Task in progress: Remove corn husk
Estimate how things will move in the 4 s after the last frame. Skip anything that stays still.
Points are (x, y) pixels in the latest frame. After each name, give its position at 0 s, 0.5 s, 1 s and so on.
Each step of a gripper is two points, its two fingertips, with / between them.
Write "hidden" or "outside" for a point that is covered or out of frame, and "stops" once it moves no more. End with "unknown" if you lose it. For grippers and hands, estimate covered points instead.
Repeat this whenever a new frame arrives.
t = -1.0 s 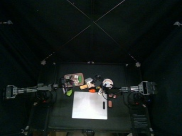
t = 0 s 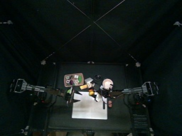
robot's left gripper: (81, 95)/(79, 102) (88, 96)/(85, 103) (89, 95)/(88, 101) (90, 94)/(89, 100) (90, 95)/(89, 100) (90, 96)/(89, 99) stops

